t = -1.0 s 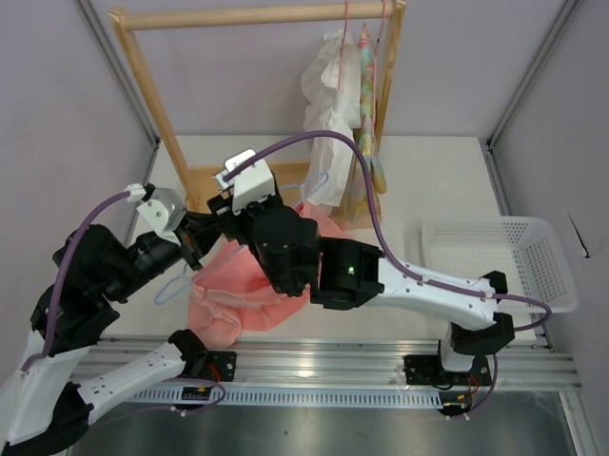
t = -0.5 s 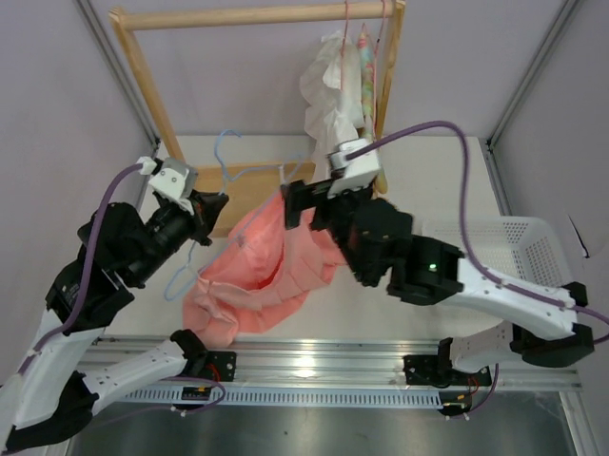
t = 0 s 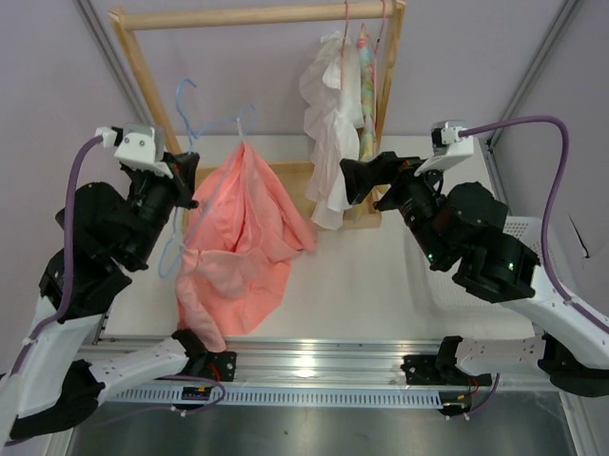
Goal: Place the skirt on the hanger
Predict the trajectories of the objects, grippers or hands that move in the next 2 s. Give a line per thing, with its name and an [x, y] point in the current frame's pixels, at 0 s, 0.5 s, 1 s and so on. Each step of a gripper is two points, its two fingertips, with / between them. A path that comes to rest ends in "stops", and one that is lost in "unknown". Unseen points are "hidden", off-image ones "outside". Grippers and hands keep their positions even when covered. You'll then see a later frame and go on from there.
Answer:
pink skirt: [239, 241] [238, 193] [233, 182] [235, 188] [238, 189]
light blue hanger: [203, 176] [206, 111] [202, 92] [208, 95] [208, 96]
robot's left gripper: [195, 152]/[195, 152] [199, 70]/[199, 70] [195, 64]/[195, 64] [206, 76]/[206, 76] [191, 107]/[213, 105]
robot's right gripper: [345, 158]/[386, 156] [361, 165]/[400, 163] [365, 169]/[403, 168] [365, 175]/[401, 173] [363, 184]/[398, 183]

